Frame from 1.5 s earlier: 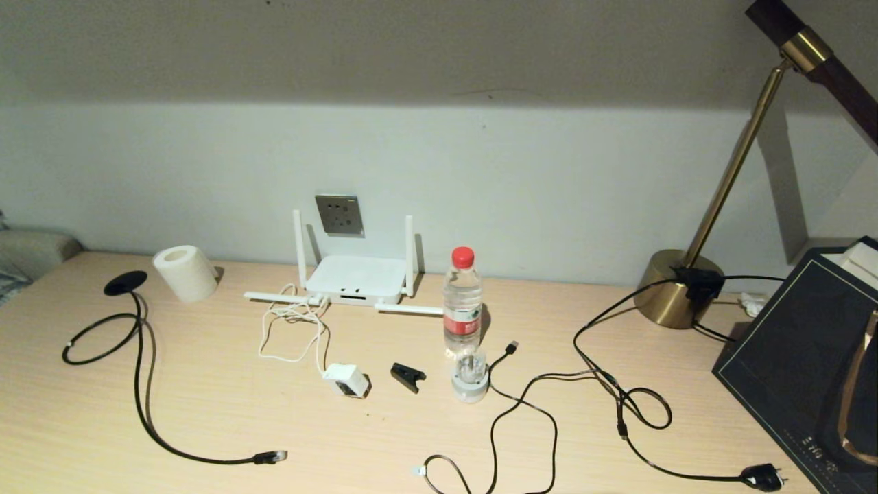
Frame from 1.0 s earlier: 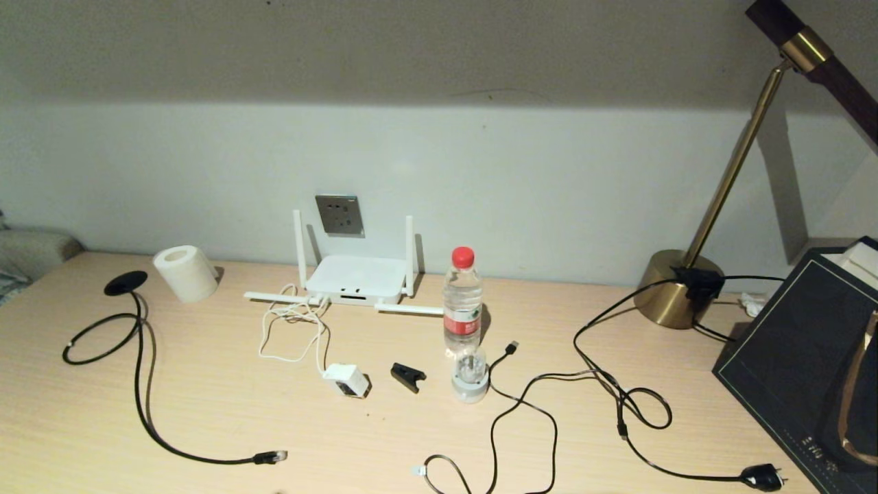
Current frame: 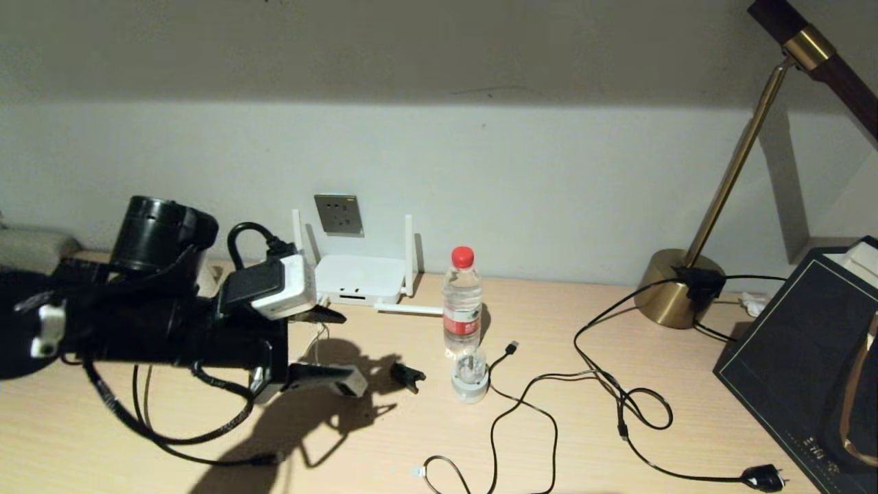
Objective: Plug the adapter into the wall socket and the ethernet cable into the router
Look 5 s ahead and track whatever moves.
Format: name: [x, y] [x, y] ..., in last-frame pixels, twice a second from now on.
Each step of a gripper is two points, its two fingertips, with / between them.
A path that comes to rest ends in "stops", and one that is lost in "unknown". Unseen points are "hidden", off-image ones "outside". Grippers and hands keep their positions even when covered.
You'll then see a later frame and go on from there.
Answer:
white power adapter: [347, 380] [347, 380] [347, 380] [347, 380] [348, 380] [349, 380] [345, 369] [327, 325] [308, 282] [248, 248] [251, 240]
robot's left gripper: [337, 318]/[345, 367] [340, 336]/[322, 402] [344, 345]/[316, 408] [355, 349]/[330, 411] [359, 349]/[335, 410] [358, 351]/[335, 411] [353, 367]/[342, 395] [351, 375]/[346, 389] [321, 280]/[322, 295] [238, 251]/[249, 260] [251, 241]/[264, 243]

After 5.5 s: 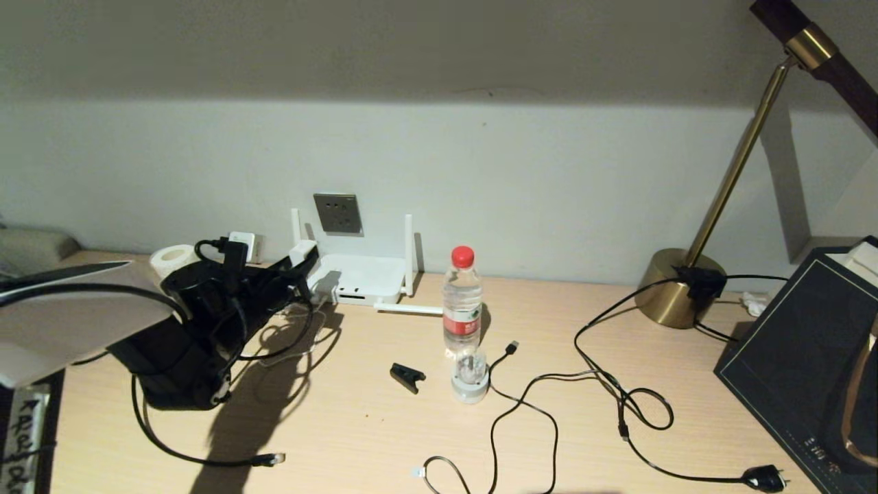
white power adapter: [303, 255] [310, 244] [317, 232] [313, 225] [317, 224] [319, 224] stops
robot's left gripper: [302, 256]/[313, 257] [313, 240]/[324, 242] [316, 231]/[327, 233] [313, 222]/[324, 224] [316, 224]/[327, 226] [319, 222]/[330, 223] [324, 223]/[335, 224] [322, 222]/[333, 223] stops

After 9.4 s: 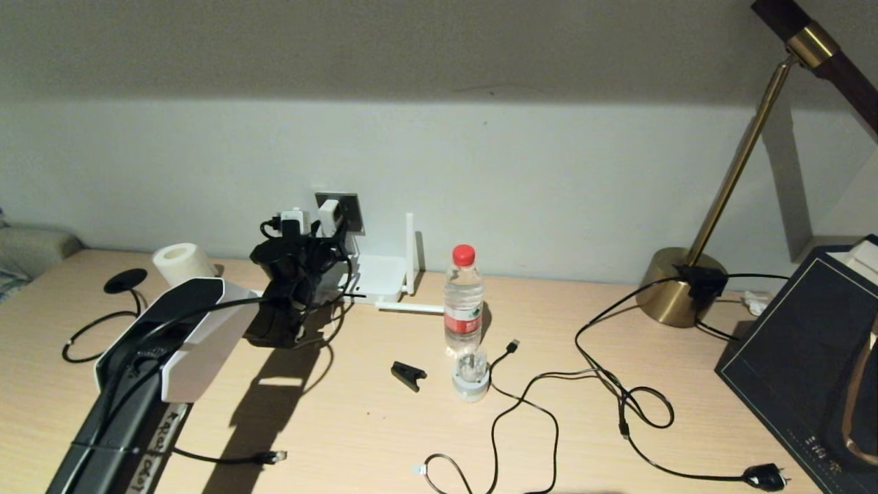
robot's left gripper: [320, 221]/[345, 221] [315, 218]/[352, 218] [311, 225]/[356, 226] [269, 233]/[327, 243] [237, 316]/[279, 375] [242, 376]/[228, 466] [244, 424]/outside [258, 427]/outside [264, 430]/outside [266, 440]/outside [255, 470]/[254, 473]

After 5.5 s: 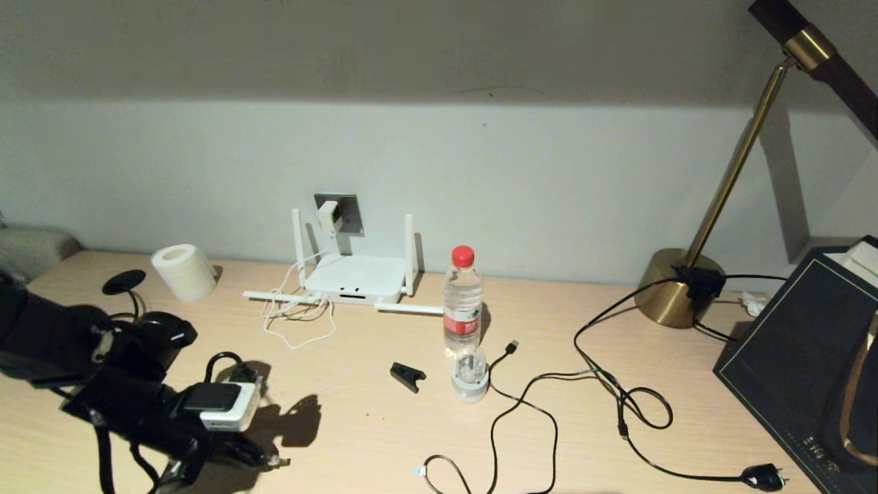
black ethernet cable: [151, 383] [196, 325] [223, 298] [245, 291] [268, 287] [279, 288] [273, 293] stops
robot's left gripper: [256, 457]/[255, 460] [323, 331]/[322, 334] [383, 262]/[383, 266] [418, 251]/[419, 255] [466, 240]/[467, 244] [481, 244]/[481, 248] [472, 253]/[472, 258] [469, 252]/[469, 256] [466, 261]/[466, 265] [468, 257]/[468, 261] [468, 239]/[470, 279]
robot's right gripper: outside outside outside [877, 329]/[875, 329] [618, 262]/[627, 274] [512, 251]/[544, 261] [472, 265]/[518, 272] [463, 267]/[511, 274] [480, 269]/[499, 272] [487, 272]/[490, 272] [486, 279]/[489, 280]

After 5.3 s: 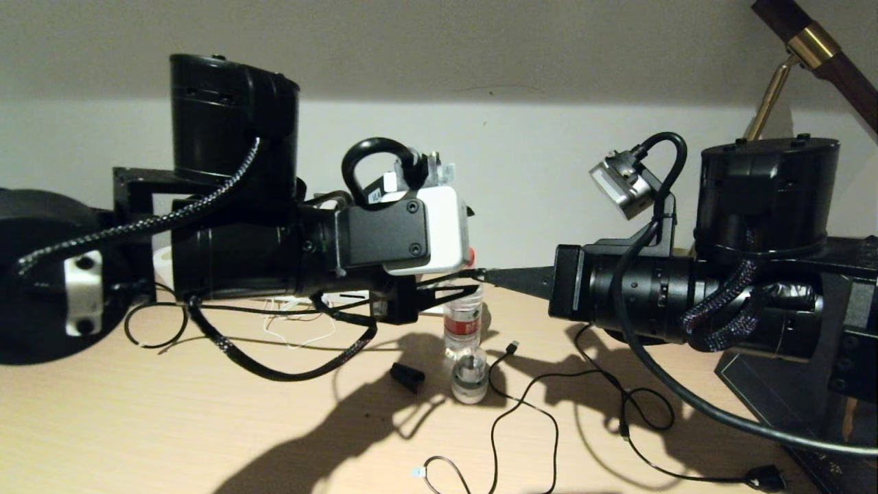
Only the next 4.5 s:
black ethernet cable: [270, 302] [276, 288] [291, 271] [312, 258] [316, 257] [315, 257] [314, 257] [315, 256] [317, 252] [288, 263]
robot's left gripper: [463, 209]/[470, 276] [456, 195]/[471, 293] [480, 142]/[501, 266] [467, 95]/[491, 230] [471, 88]/[495, 223] [479, 95]/[501, 225] [484, 95]/[505, 222] [491, 141]/[500, 198] [499, 172]/[500, 176] [484, 205]/[485, 209]
robot's right gripper: [494, 273]/[497, 274] [499, 232]/[502, 235] [496, 200]/[497, 207] [541, 177]/[541, 184] [538, 177]/[538, 184] [531, 180]/[531, 187] [527, 180]/[527, 187] [527, 181]/[527, 188] [527, 178]/[527, 185] [536, 146]/[536, 208]

